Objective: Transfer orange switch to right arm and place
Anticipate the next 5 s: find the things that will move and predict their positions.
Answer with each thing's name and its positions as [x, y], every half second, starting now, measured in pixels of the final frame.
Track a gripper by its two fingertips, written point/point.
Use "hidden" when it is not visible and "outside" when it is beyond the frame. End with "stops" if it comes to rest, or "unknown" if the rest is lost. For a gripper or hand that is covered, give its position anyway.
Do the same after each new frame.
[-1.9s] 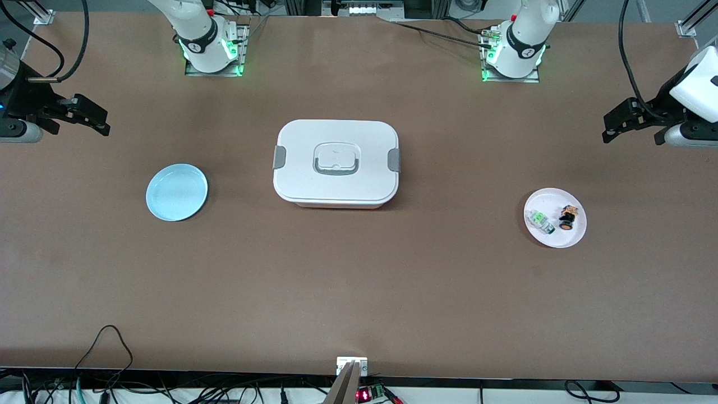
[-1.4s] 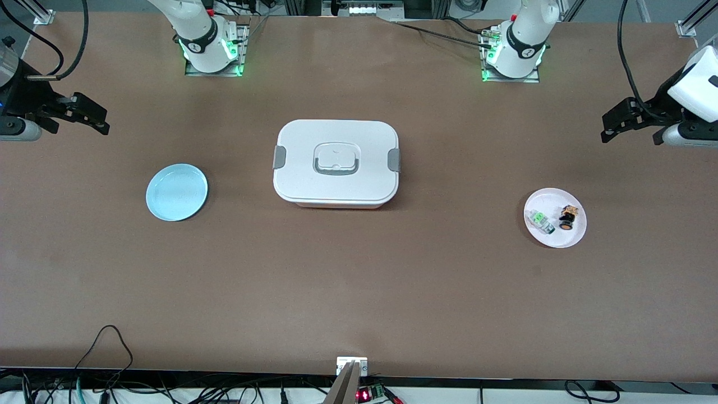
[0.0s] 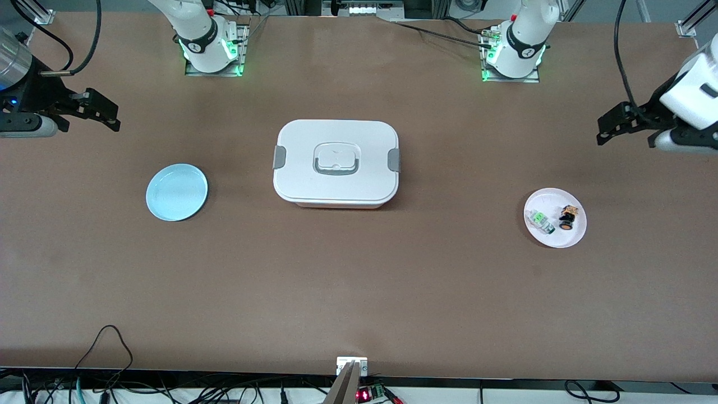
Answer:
orange and black switch: [569, 218] [569, 218] [569, 218] [569, 218] [569, 218] [569, 218] [569, 218] [569, 218] [569, 218] [569, 218] [529, 209]
robot's left gripper: [598, 142]/[645, 145] [571, 159]/[613, 163] [563, 165]/[592, 188] [569, 174]/[575, 207] [567, 190]/[560, 218] [575, 195]/[569, 222] [571, 199]/[566, 226] [568, 202]/[562, 228] [566, 205]/[561, 228] [564, 207]/[561, 227] [522, 201]/[522, 223]
robot's right gripper: [67, 127]/[114, 127] [81, 130]/[126, 129] [82, 129]/[126, 128] [83, 127]/[127, 126] [84, 127]/[128, 125] [85, 126]/[128, 125] [85, 126]/[129, 125] [85, 126]/[129, 125] [85, 125]/[129, 124] [85, 125]/[129, 124] [94, 125]/[136, 122]

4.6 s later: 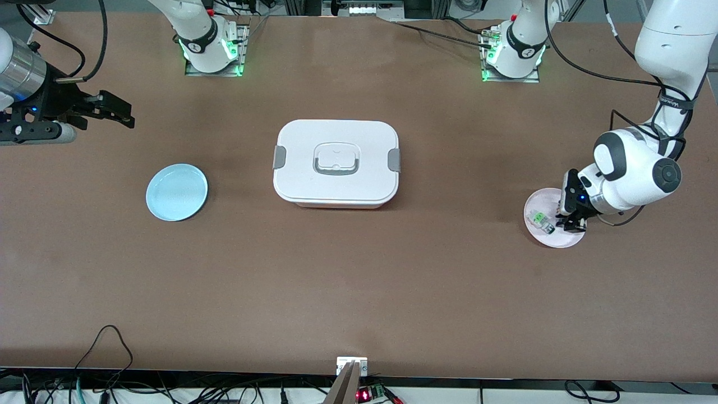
orange and black switch: [569, 218] [520, 207] [471, 197] [403, 172] [354, 150] [338, 143] [335, 142] [332, 142] [323, 145] [312, 150] [302, 155]
robot's left gripper: [559, 205]/[557, 225] [512, 199]/[512, 221] [466, 182]/[467, 208] [396, 153]/[397, 187] [350, 129]/[350, 166] [329, 120]/[331, 157] [328, 118]/[330, 156] [326, 118]/[328, 156] [326, 118]/[328, 156] [355, 129]/[360, 179] [496, 179]/[506, 225]
robot's right gripper: [86, 125]/[129, 124] [100, 124]/[140, 121] [150, 122]/[180, 113] [211, 125]/[226, 112] [262, 135]/[267, 127] [303, 135]/[308, 130] [330, 131]/[337, 127] [340, 130]/[343, 127] [340, 129]/[343, 127] [337, 132]/[341, 129] [302, 149]/[312, 143]

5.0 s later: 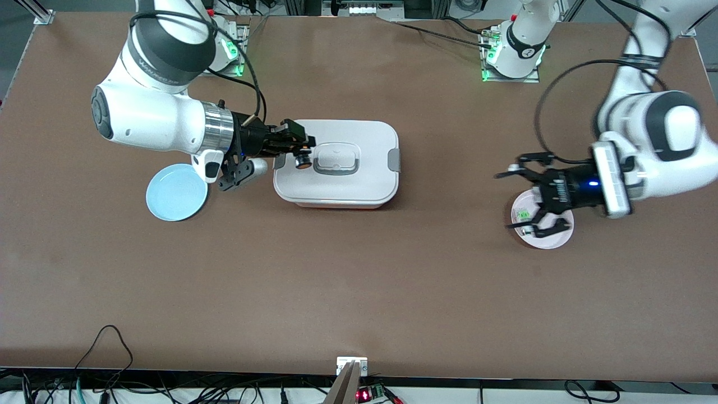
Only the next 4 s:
orange and black switch: [302, 155] [255, 167] [209, 178] [184, 186] [180, 189] stops
robot's left gripper: [498, 179]/[508, 225] [601, 185]/[620, 225] [648, 189]/[678, 220] [634, 173]/[672, 185] [603, 153]/[647, 158] [595, 164]/[640, 169] [598, 161]/[644, 164] stops
robot's right gripper: [301, 149]/[312, 143] [243, 166]/[254, 154] [184, 188]/[190, 174] [174, 194]/[178, 181] [170, 195]/[174, 184] [167, 201]/[173, 184] [153, 205]/[171, 178] [132, 177]/[163, 157] [88, 128]/[131, 121]

